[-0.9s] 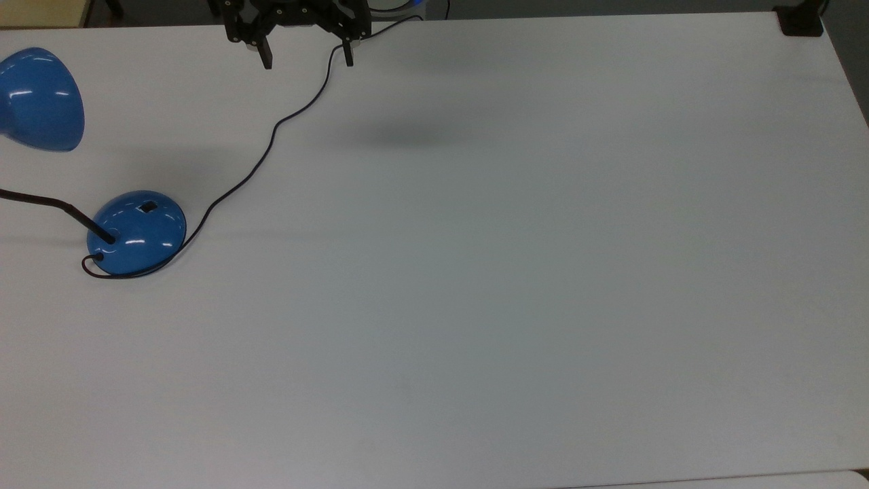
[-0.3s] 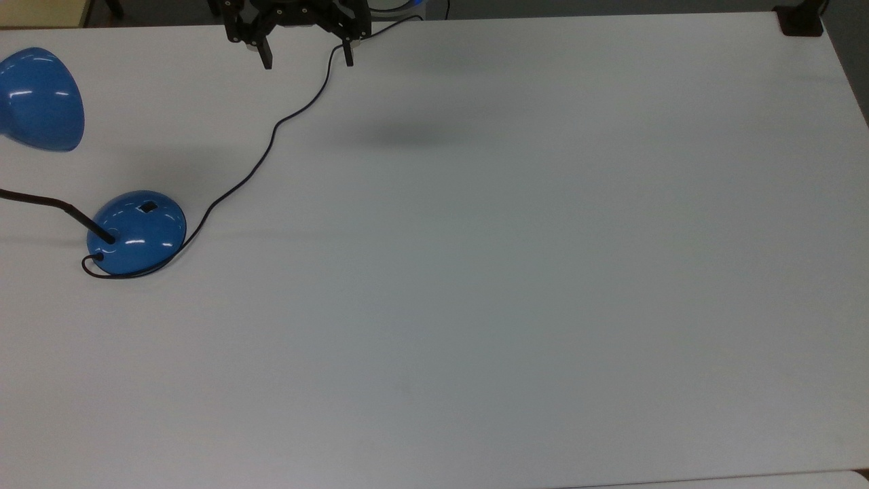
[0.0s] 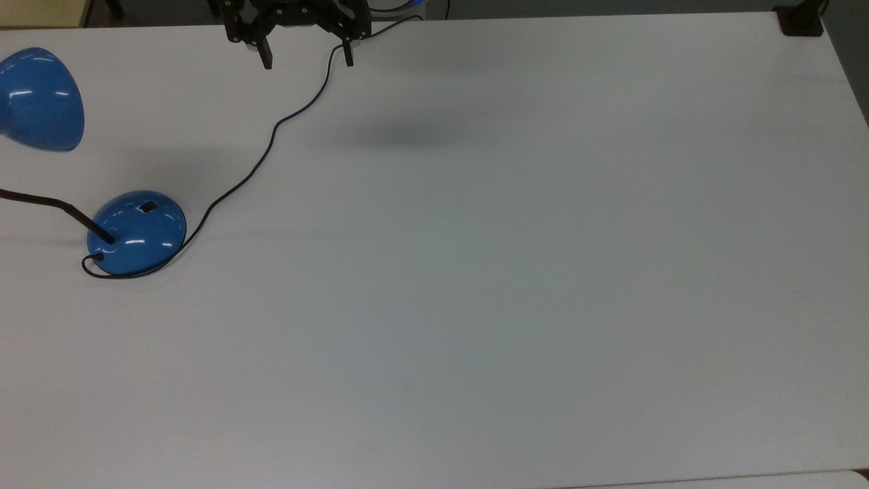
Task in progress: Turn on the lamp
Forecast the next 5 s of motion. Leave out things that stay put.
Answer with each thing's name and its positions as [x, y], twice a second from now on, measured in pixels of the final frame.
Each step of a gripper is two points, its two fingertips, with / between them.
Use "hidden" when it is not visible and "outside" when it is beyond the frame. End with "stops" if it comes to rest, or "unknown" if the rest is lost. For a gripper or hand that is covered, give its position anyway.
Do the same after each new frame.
gripper: [272, 63]/[347, 60] [269, 65]/[343, 56] [235, 73]/[299, 62] [215, 121]/[230, 121] [205, 188]/[206, 188] [157, 196]/[157, 196] [148, 203]/[149, 203] [144, 205]/[144, 205] [141, 208]/[142, 208] [149, 199]/[150, 199] [223, 159]/[224, 159]

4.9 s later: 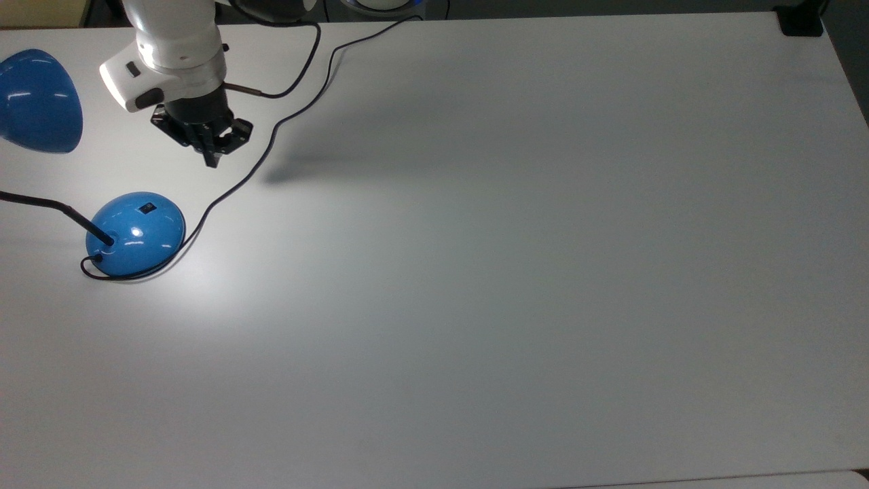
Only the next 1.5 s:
gripper: [213, 162]/[214, 163] [267, 107]/[289, 108] [280, 80]/[352, 72] [286, 87]/[358, 74]

